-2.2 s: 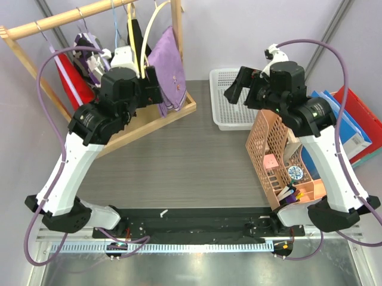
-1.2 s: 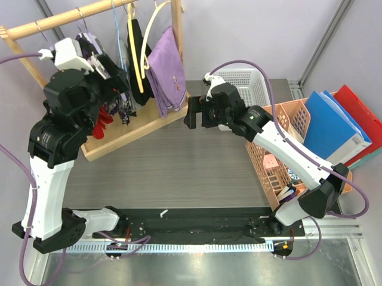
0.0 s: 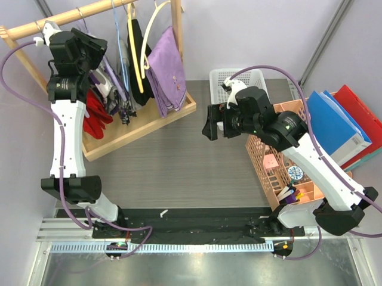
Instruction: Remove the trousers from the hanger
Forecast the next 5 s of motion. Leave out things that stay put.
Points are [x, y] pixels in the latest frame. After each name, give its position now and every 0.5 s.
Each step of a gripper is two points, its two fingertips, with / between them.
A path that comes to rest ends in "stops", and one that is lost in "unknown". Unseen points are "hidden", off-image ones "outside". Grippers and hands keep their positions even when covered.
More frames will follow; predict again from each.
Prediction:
purple camouflage trousers: [104, 79] [108, 82] [109, 84] [108, 85] [110, 92] [117, 112] [129, 157] [120, 164] [116, 168] stops
lilac plastic hanger: [103, 61] [105, 59] [107, 57] [106, 57] [104, 65] [105, 90] [112, 138] [107, 146] stops
red trousers: [84, 99] [84, 99] [84, 99] [84, 99] [84, 99] [81, 98] [82, 90] stops
robot's left gripper: [99, 50]/[104, 41] [102, 43]/[103, 43] [104, 42]/[104, 41] [104, 36]/[105, 36] [101, 43]/[101, 42] [109, 72]/[109, 71] [121, 125]/[121, 124] [111, 127]/[111, 126] [104, 129]/[104, 128] [106, 126]/[106, 125] [108, 126]/[108, 125]
robot's right gripper: [203, 132]/[224, 126] [206, 132]/[227, 126] [206, 132]/[228, 126] [206, 130]/[227, 124] [206, 131]/[228, 124] [204, 138]/[224, 129] [193, 169]/[210, 160] [154, 211]/[169, 190] [131, 191]/[147, 168] [127, 198]/[138, 176] [124, 184]/[137, 165]

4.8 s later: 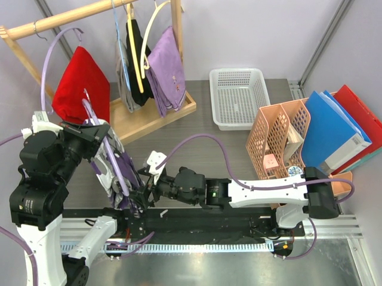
purple camouflage trousers: [115, 168] [116, 163] [119, 159] [119, 157] [115, 158] [117, 163] [122, 165] [120, 155] [142, 134] [213, 91] [242, 100]
lilac plastic hanger: [106, 144] [104, 143] [105, 141] [106, 141] [105, 144] [107, 153] [106, 156] [105, 156] [105, 161] [105, 180] [104, 187]
robot's left gripper: [107, 126]/[108, 125] [107, 125]/[107, 124] [107, 125]/[108, 124] [109, 125]/[110, 124] [111, 133]/[112, 132] [113, 145]/[113, 144] [112, 151]/[113, 150] [109, 157]/[110, 156] [113, 160]/[113, 160] [118, 175]/[119, 174] [117, 174]/[117, 174]
robot's right gripper: [126, 192]/[138, 171] [123, 180]/[134, 165] [127, 177]/[137, 161] [129, 173]/[140, 155] [129, 161]/[131, 159] [126, 153]/[128, 150] [128, 149]/[130, 146] [124, 131]/[127, 128] [130, 114]/[134, 111] [202, 56]/[206, 54] [291, 70]/[295, 69]

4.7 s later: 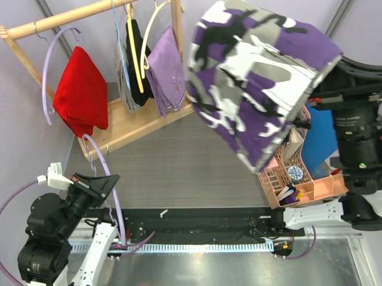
purple camouflage trousers: [258, 79] [226, 120] [199, 159] [211, 114] [228, 72] [255, 63] [261, 74] [240, 83] [232, 86] stops
lilac plastic hanger: [104, 187] [104, 188] [104, 189] [105, 190] [107, 189] [109, 186] [111, 184] [111, 185] [110, 189] [114, 189] [114, 183]
robot's left gripper: [117, 175]/[118, 175] [117, 174]/[118, 174] [117, 177]/[118, 176] [117, 179]/[117, 178] [119, 179]/[120, 178] [126, 174]/[126, 173] [126, 171]/[127, 171] [125, 175]/[126, 174] [125, 177]/[125, 176] [129, 177]/[129, 177] [127, 170]/[127, 169]
robot's right gripper: [296, 42]/[300, 40] [248, 104]/[252, 103] [208, 132]/[211, 132] [201, 97]/[204, 98] [232, 43]/[235, 44] [267, 34]/[270, 34] [261, 44]/[264, 43] [221, 68]/[223, 67] [215, 75]/[226, 73] [226, 85]/[248, 82] [188, 143]/[205, 139]

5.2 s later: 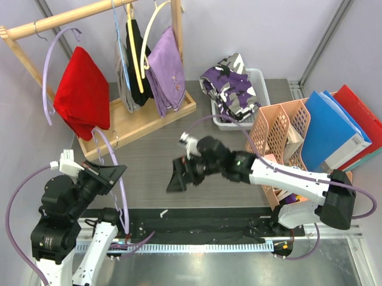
lilac plastic hanger: [112, 179] [106, 178] [103, 173] [106, 170] [139, 163] [124, 131] [102, 76] [100, 55] [102, 54] [102, 57] [100, 59]
robot's left gripper: [124, 166]/[125, 165] [116, 165]/[116, 164] [113, 164]/[113, 163] [115, 167]/[116, 162] [110, 189]/[120, 182] [104, 202]/[118, 198] [105, 205]/[120, 205] [106, 207]/[121, 209] [102, 186]/[114, 185] [104, 109]/[109, 98] [107, 80]/[110, 71]
robot's right gripper: [168, 189]/[182, 182] [132, 223]/[145, 205] [123, 212]/[131, 202] [132, 203]/[135, 200] [165, 194]/[168, 192] [144, 169]/[147, 167] [118, 122]/[121, 120] [111, 98]/[114, 97] [115, 104]/[118, 103] [119, 103]/[122, 101] [119, 107]/[122, 105]

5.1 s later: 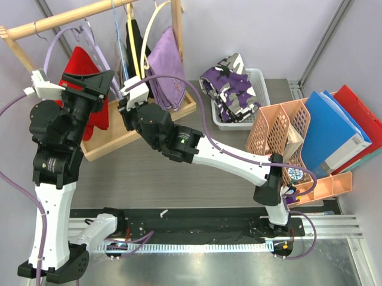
lilac plastic hanger: [100, 60] [100, 65] [99, 78] [103, 82] [102, 69] [101, 55] [100, 63] [101, 65] [102, 64] [103, 61] [104, 59]
robot's left gripper: [108, 80]/[111, 71] [118, 83]/[121, 73] [122, 83]/[122, 82] [124, 84]/[124, 83] [121, 57]/[121, 56] [110, 43]/[110, 42] [109, 53]/[109, 52] [107, 68]/[106, 58] [98, 87]/[102, 74] [99, 93]/[107, 83] [107, 112]/[118, 107]
robot's right gripper: [119, 107]/[122, 106] [121, 113]/[124, 111] [123, 113]/[126, 111] [153, 124]/[171, 114] [233, 133]/[249, 126] [236, 144]/[252, 138] [224, 146]/[241, 140] [223, 152]/[242, 149] [214, 158]/[237, 154] [200, 142]/[221, 142] [167, 82]/[184, 84]

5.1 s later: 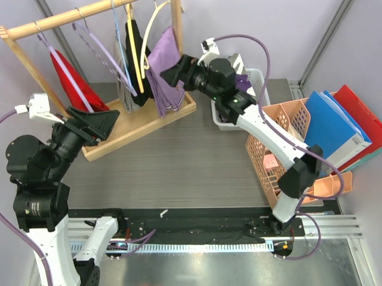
lilac plastic hanger: [104, 58] [102, 62] [100, 63] [97, 63] [93, 61] [96, 62] [93, 62] [95, 62] [99, 61] stops
plain purple trousers: [167, 73] [167, 73] [164, 76] [161, 81] [160, 82] [161, 75] [164, 84] [182, 117] [217, 182] [228, 187] [228, 190]
cream hanger: [153, 36] [153, 36] [152, 36] [150, 36] [149, 36] [148, 30] [153, 33] [176, 66] [213, 141] [230, 155] [232, 160]
robot's left gripper: [107, 114]/[118, 109] [107, 125]/[121, 121] [108, 126]/[122, 123] [110, 127]/[124, 124] [117, 131]/[129, 128] [121, 130]/[131, 126] [124, 120]/[129, 118] [129, 111]/[129, 109] [197, 129]/[202, 126] [224, 157]/[234, 157] [237, 152]/[247, 150]
robot's right gripper: [162, 75]/[179, 77] [142, 51]/[154, 52] [135, 51]/[139, 51] [134, 45]/[137, 46] [132, 43]/[135, 44] [131, 38]/[134, 38] [137, 39]/[139, 40] [167, 74]/[169, 75] [209, 151]/[211, 150] [231, 170]/[232, 168] [233, 176]/[233, 174]

